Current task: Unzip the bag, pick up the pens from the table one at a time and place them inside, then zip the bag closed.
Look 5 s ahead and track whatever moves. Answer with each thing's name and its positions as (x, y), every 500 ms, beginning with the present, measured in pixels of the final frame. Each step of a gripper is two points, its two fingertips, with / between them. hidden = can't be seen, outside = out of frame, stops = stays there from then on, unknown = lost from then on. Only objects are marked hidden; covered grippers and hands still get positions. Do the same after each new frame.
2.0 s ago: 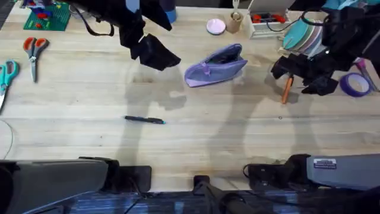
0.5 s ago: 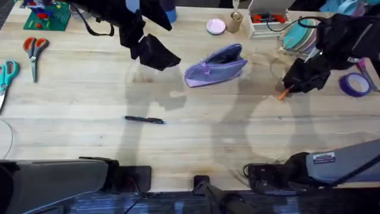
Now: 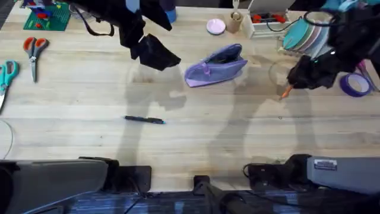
orange pen: (294, 83) (296, 71) (274, 37) (257, 32) (241, 45) (232, 56) (226, 61) (220, 63) stops
robot's right gripper: (294, 85)/(294, 85) (297, 72)/(297, 72) (274, 35)/(274, 35) (256, 32)/(256, 32) (240, 49)/(240, 49) (236, 58)/(236, 57) (227, 61)/(227, 61) (215, 65)/(215, 65) (219, 78)/(209, 55) (219, 79)/(209, 54) (216, 64)/(220, 31)

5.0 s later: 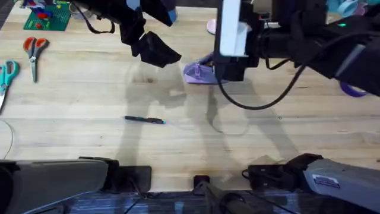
robot's left gripper: (173, 24)/(181, 53) (169, 22)/(178, 51) (165, 34)/(174, 61) (151, 65)/(145, 99) (146, 66)/(137, 100) (146, 66)/(137, 100) (139, 70)/(134, 103) (144, 89)/(141, 119) (148, 100)/(149, 126) stops
robot's right gripper: (216, 64)/(220, 31) (219, 45)/(241, 9) (219, 43)/(243, 10) stops

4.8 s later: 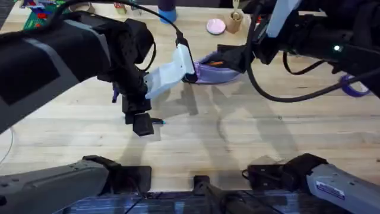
black pen with teal end: (145, 120) (145, 120) (145, 120) (145, 120) (145, 120) (144, 118) (144, 116) (144, 114) (154, 95) (176, 52) (218, 23)
robot's left gripper: (149, 100)/(151, 126) (148, 100)/(150, 126) (145, 111)/(146, 136) (146, 111)/(147, 133) (146, 110)/(147, 135) (146, 115)/(146, 115) (147, 115)/(147, 115) (147, 113)/(147, 113) (159, 95)/(159, 95) (170, 57)/(170, 57) (225, 27)/(225, 27)
robot's right gripper: (220, 45)/(243, 12) (220, 45)/(243, 12) (220, 45)/(243, 12) (219, 45)/(242, 13) (219, 45)/(242, 13) (219, 45)/(242, 13) (219, 45)/(242, 13) (227, 39)/(254, 12) (255, 25)/(286, 10) (272, 33)/(304, 23) (277, 35)/(309, 26)

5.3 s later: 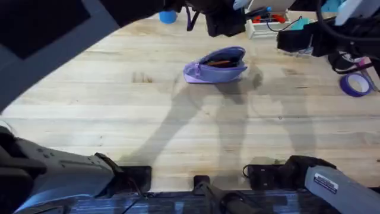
black pen with teal end: (249, 15) (246, 34) (234, 53) (224, 62) (222, 64) (222, 64) (222, 64) (221, 64) (221, 64) (221, 64) hidden
robot's left gripper: (242, 19)/(242, 19) (243, 38)/(243, 38) (221, 68)/(221, 68) (213, 51)/(223, 74) (214, 50)/(223, 73) (213, 49)/(225, 71) (186, 20)/(205, 47) (147, 30)/(168, 54) (147, 49)/(163, 73) (150, 48)/(165, 73) (150, 48)/(165, 73)
robot's right gripper: (282, 35)/(314, 28) (299, 33)/(335, 28) (299, 33)/(335, 28) (299, 33)/(335, 28) (299, 33)/(335, 28) (299, 33)/(335, 28) (299, 33)/(335, 28) (299, 33)/(335, 28) (289, 36)/(322, 32) (251, 42)/(279, 42) (216, 56)/(241, 66)

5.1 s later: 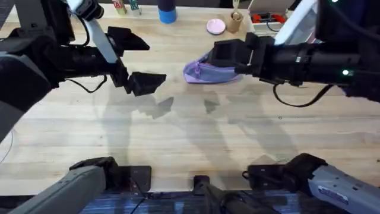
robot's right gripper: (212, 59)/(237, 68) (207, 63)/(232, 74) (196, 72)/(224, 77) (193, 70)/(221, 76) (185, 70)/(212, 76) (182, 65)/(208, 71) (188, 64)/(204, 68) (192, 64)/(199, 66) (195, 65)/(195, 65) (198, 53)/(198, 53) (198, 54)/(198, 54)

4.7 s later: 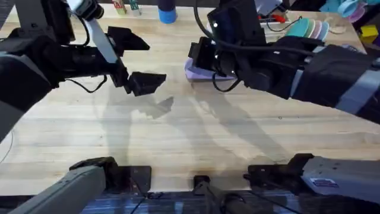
robot's left gripper: (150, 48)/(165, 73) (150, 48)/(165, 73) (150, 46)/(165, 71) (170, 46)/(179, 69) (188, 52)/(195, 72) (194, 52)/(201, 74) (198, 59)/(201, 67) (199, 63)/(199, 63) stops
robot's right gripper: (198, 53)/(198, 53) (198, 55)/(198, 55) (198, 55)/(198, 55) (198, 55)/(198, 55) (198, 55)/(198, 55) (198, 55)/(198, 55) (198, 55)/(198, 55) (199, 56)/(199, 56) (221, 53)/(221, 53) (249, 48)/(249, 48) (253, 59)/(253, 60)

